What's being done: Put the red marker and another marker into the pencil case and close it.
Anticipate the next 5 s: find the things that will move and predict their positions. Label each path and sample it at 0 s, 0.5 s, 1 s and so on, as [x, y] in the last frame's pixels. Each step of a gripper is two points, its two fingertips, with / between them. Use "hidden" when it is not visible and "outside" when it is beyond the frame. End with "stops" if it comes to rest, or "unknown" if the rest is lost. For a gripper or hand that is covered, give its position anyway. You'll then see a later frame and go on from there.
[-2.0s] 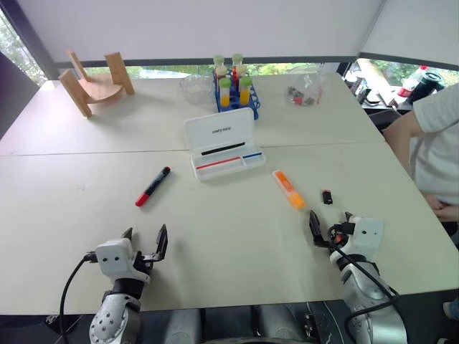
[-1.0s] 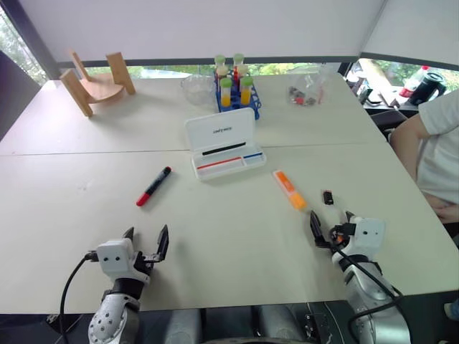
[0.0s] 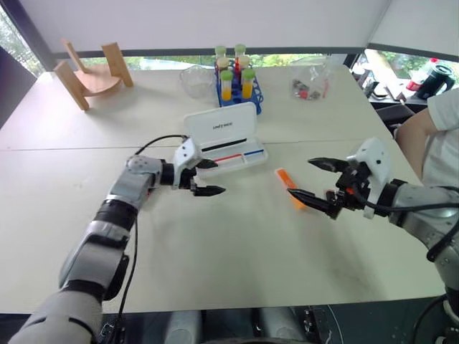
translucent white pencil case: [224, 142] [224, 150] [221, 185] [221, 189] [221, 189] [221, 189] [221, 189] [219, 189] [219, 186] [215, 188] [215, 188]
red and black marker: [153, 183] hidden [154, 182] [154, 182] [154, 182] [148, 180] [161, 155] [219, 184] [221, 191] [216, 193] [216, 193]
left gripper: [218, 165]/[226, 190] [217, 178]/[222, 189] [206, 215]/[208, 222] [197, 210]/[201, 224] [144, 158]/[168, 176] [142, 176]/[154, 181] [159, 155]/[165, 160] [217, 180]/[219, 189] [224, 173]/[228, 204] [171, 168]/[180, 201] [147, 177]/[162, 208]
right gripper: [287, 189]/[308, 161] [291, 183]/[313, 155] [289, 176]/[313, 148] [286, 174]/[307, 145] [279, 171]/[299, 142] [278, 169]/[299, 141] [280, 167]/[301, 138] [285, 163]/[307, 135] [287, 173]/[311, 147] [273, 190]/[293, 175] [279, 186]/[288, 177]

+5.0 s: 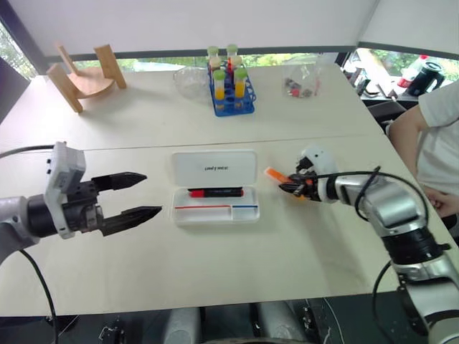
orange highlighter: [286, 183] [248, 193] [202, 208] [204, 213] [196, 214] [195, 214] [197, 214] [200, 213] [202, 213] stops
small black eraser: hidden hidden [323, 191] [327, 193] [318, 190] [315, 189] [267, 189] [249, 209] [249, 214] stops
left gripper: [147, 177]/[162, 208] [141, 175]/[157, 206] [142, 181]/[159, 211] [147, 177]/[164, 209] [164, 171]/[177, 203] [164, 169]/[177, 201] [165, 172]/[178, 203] [164, 178]/[179, 209] [156, 175]/[170, 199] [152, 170]/[156, 179] [169, 148]/[169, 151]
right gripper: [279, 186]/[288, 177] [242, 200]/[245, 184] [199, 216]/[202, 200] [242, 166]/[257, 139] [315, 197]/[345, 181] [311, 198]/[317, 185] [260, 194]/[260, 187] [244, 215]/[244, 196] [249, 201]/[253, 169] [265, 192]/[274, 162] [272, 188]/[283, 159]

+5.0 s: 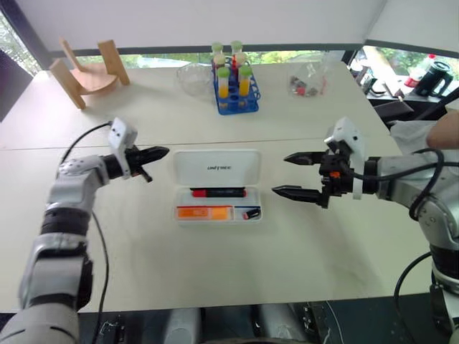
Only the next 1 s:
translucent white pencil case: [218, 188] [220, 200] [215, 204]
left gripper: [169, 148]/[169, 151] [199, 176]/[199, 179] [201, 201]/[201, 204]
right gripper: [272, 188]/[283, 159] [280, 191]/[293, 162] [293, 216]/[306, 187]

